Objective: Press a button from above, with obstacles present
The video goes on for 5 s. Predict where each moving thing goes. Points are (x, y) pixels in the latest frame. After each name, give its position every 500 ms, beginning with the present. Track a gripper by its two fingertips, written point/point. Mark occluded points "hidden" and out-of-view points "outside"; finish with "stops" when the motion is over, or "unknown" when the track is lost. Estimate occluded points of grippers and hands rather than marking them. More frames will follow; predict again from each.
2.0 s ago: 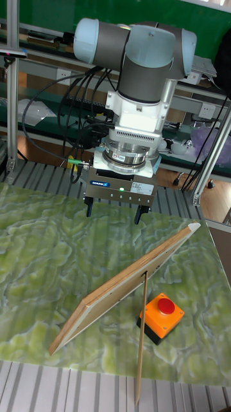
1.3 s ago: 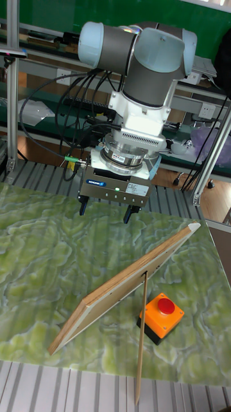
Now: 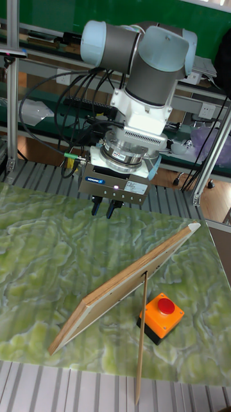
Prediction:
robot gripper: (94, 215)/(108, 218) (101, 210)/(112, 212) (109, 205)/(116, 207) (111, 204)/(116, 205) (109, 204)/(115, 206) (108, 205)/(114, 206) (118, 204)/(124, 205) (131, 203)/(138, 204) (140, 204)/(147, 205) (141, 209)/(148, 210) (145, 211)/(152, 212)

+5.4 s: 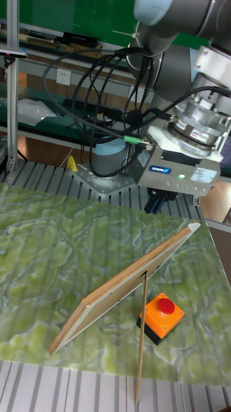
robot gripper: (148, 212)/(155, 214) (159, 223)/(166, 225) (173, 247)/(180, 247) (181, 263)/(188, 264) (183, 271)/(190, 271) (185, 274)/(192, 274) (185, 273)/(192, 273) (183, 269)/(190, 269) (182, 269)/(189, 269) (185, 282)/(192, 282) (185, 293)/(191, 293)

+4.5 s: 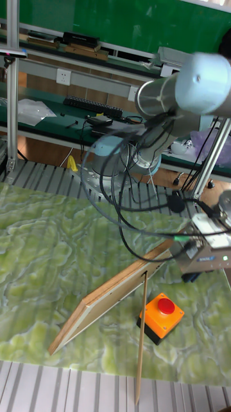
robot gripper: (185, 282)/(192, 282) (185, 293)/(191, 293) (185, 304)/(191, 303) (183, 311)/(189, 310) (179, 311)/(185, 310) (176, 311)/(182, 310) (173, 310)/(179, 309) (172, 309)/(178, 308) stops

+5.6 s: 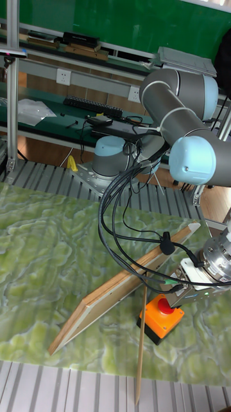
robot gripper: (171, 308)/(177, 308) (172, 308)/(178, 307) (172, 308)/(178, 307) (172, 307)/(178, 307) (172, 307)/(177, 307) (172, 307)/(178, 307) (172, 307)/(178, 307) (172, 307)/(178, 307) (172, 307)/(178, 307) (170, 306)/(176, 305) (168, 303)/(174, 303)

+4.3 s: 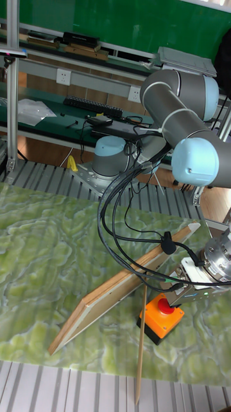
robot gripper: (171, 307)/(177, 307) (169, 304)/(175, 304) (167, 301)/(173, 301) (165, 298)/(171, 298) (166, 302)/(171, 301) (166, 305)/(172, 304) (167, 307)/(172, 306) (166, 307)/(172, 306) (166, 307)/(171, 306) (165, 307)/(171, 307) (168, 303)/(174, 302)

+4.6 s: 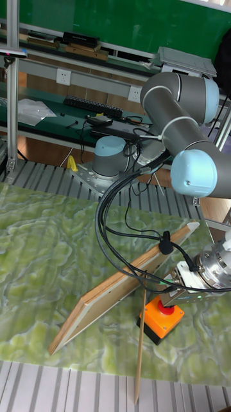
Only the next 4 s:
wooden picture frame: (118, 287) (117, 285) (115, 283) (116, 284) (118, 286) stops
robot gripper: (165, 307)/(171, 307) (169, 301)/(175, 301) (173, 296)/(179, 295) (176, 289)/(183, 288) (179, 282)/(186, 282) (188, 288)/(195, 287) (188, 283)/(195, 282) (185, 271)/(192, 270) (182, 259)/(190, 259)

